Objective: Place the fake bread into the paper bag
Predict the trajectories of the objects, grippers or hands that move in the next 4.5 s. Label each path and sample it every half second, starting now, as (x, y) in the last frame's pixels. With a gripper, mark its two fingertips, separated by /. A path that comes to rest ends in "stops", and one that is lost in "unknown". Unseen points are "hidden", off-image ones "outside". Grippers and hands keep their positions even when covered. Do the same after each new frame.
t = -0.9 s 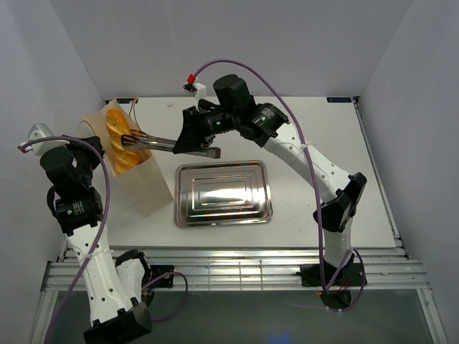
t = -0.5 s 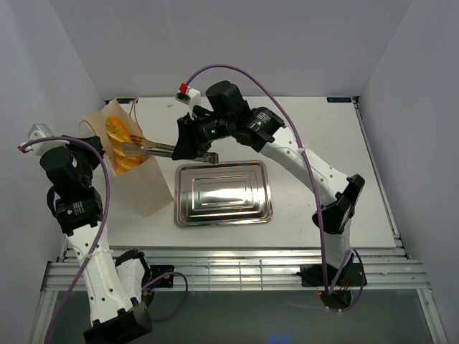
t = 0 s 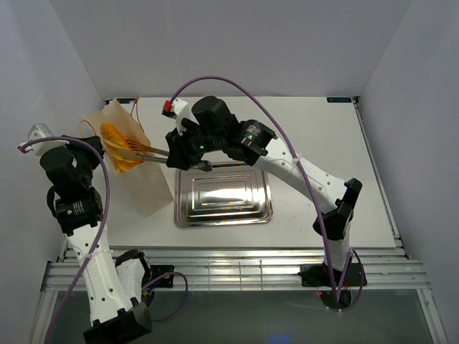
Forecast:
fake baguette: (121, 150) (125, 148) (133, 160) (136, 163) stops
metal tongs: (164, 156) (168, 154) (170, 154) (177, 141) (248, 138) (296, 152) (290, 173) (286, 184) (279, 185) (279, 185)
robot's left gripper: (97, 136)/(97, 136) (96, 136)/(96, 136) (96, 136)/(96, 136) (96, 136)/(96, 136) (95, 136)/(96, 135) (76, 137)/(93, 117) (64, 94)/(85, 77) (173, 73)/(191, 67) (233, 132)/(259, 135) (218, 163)/(241, 164)
robot's right gripper: (168, 163)/(173, 156) (171, 162)/(177, 154) (172, 161)/(177, 154) (178, 150)/(181, 147) (263, 108)/(267, 107) (295, 166)/(297, 166) (286, 172)/(290, 173) (282, 190)/(288, 192) (275, 186)/(292, 190) (281, 189)/(299, 192)

